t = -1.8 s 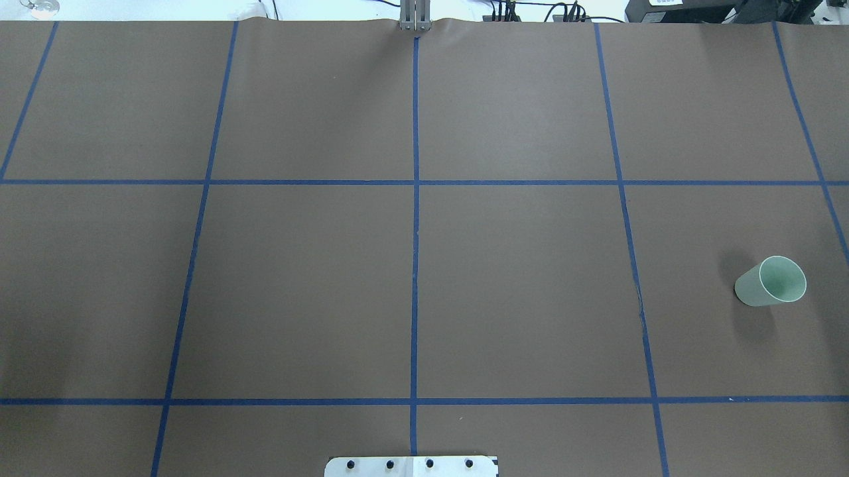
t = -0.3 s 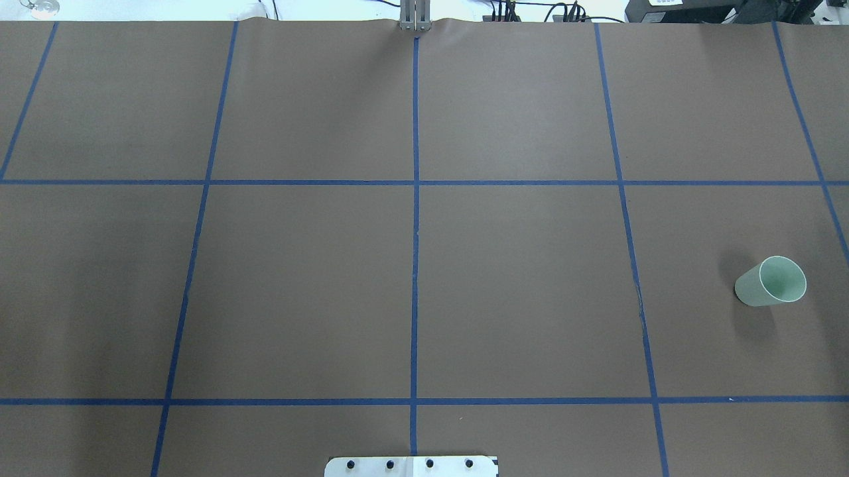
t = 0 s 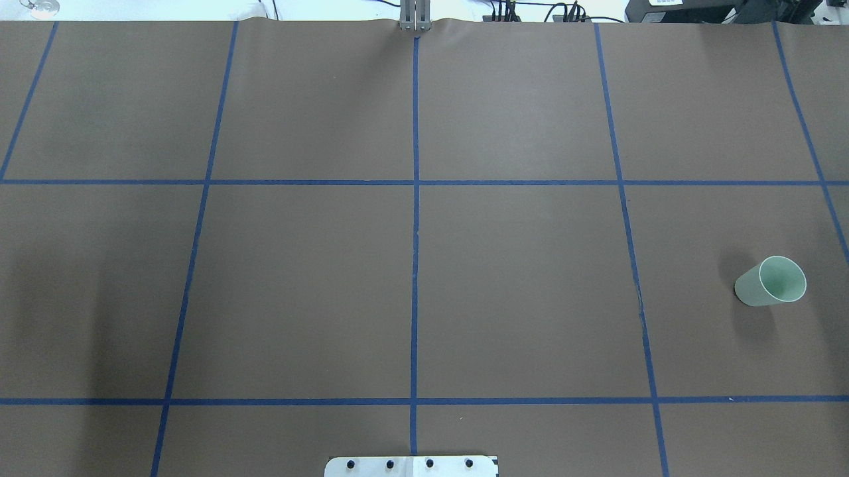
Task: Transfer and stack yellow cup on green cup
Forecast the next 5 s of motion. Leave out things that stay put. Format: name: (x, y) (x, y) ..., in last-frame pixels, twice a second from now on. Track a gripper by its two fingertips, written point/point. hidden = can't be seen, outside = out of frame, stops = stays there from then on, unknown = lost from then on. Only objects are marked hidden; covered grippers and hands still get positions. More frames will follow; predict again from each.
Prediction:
yellow cup: hidden hidden (109, 33) (271, 90) (340, 140) (403, 188) (418, 196) (425, 202) stops
robot's left gripper: outside outside (100, 20)/(138, 37) (267, 82)/(296, 108) (345, 151)/(367, 186) (394, 176)/(414, 211) (409, 184)/(428, 220) (418, 190)/(437, 227) stops
robot's right gripper: outside outside outside (843, 163)/outside (718, 113)/(752, 110) (591, 93)/(634, 96) (495, 110)/(547, 121) (439, 146)/(495, 156) (420, 177)/(477, 184) (417, 198)/(471, 202) (416, 211)/(468, 213)

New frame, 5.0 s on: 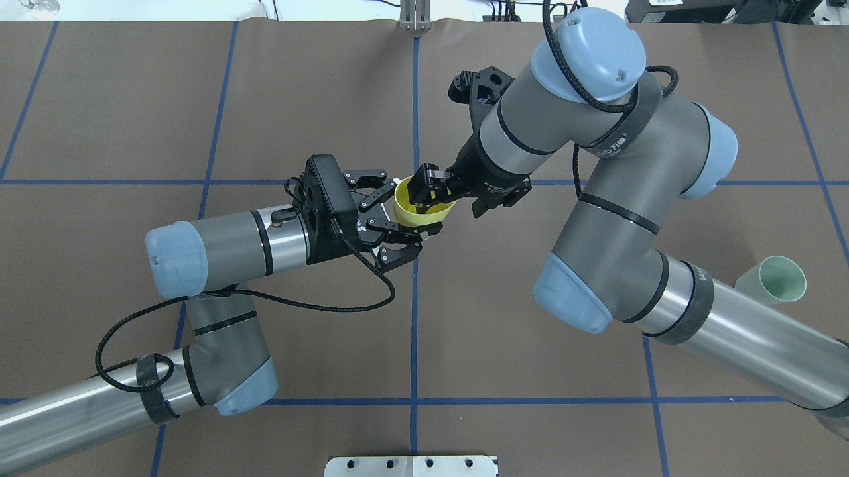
yellow cup: (423, 204) (423, 204) (421, 204) (425, 199) (449, 173) (528, 116) (594, 85) (627, 97) (661, 106) (701, 121) (761, 171)
robot's left gripper: (418, 190)/(437, 228) (417, 191)/(435, 228) (415, 191)/(434, 230) (405, 187)/(431, 238) (401, 188)/(427, 239) (368, 176)/(396, 223) (248, 124)/(282, 163) (103, 97)/(143, 126) outside outside outside
robot's right gripper: (416, 211)/(468, 213) (422, 214)/(455, 214) (432, 210)/(439, 210) (436, 205)/(439, 205) (460, 178)/(462, 178) (541, 121)/(544, 122) (609, 95)/(611, 95) (637, 107)/(639, 107) (666, 112)/(668, 112) (708, 128)/(711, 129) (775, 180)/(777, 179)

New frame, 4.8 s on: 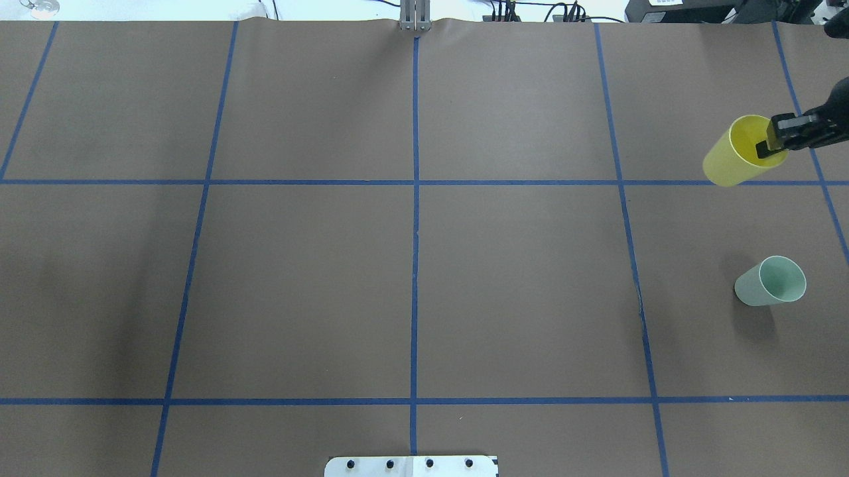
yellow cup: (743, 150) (794, 208) (806, 237) (809, 255) (807, 262) (803, 264) (794, 269) (779, 278) stops
robot's right gripper: (752, 159)/(755, 159) (799, 211)/(801, 210) (806, 245)/(808, 245) (812, 260)/(814, 260) (807, 264)/(809, 264) (802, 267)/(804, 267) (799, 269)/(801, 268) (790, 270)/(813, 265) (790, 272)/(833, 263) (834, 272)/outside outside

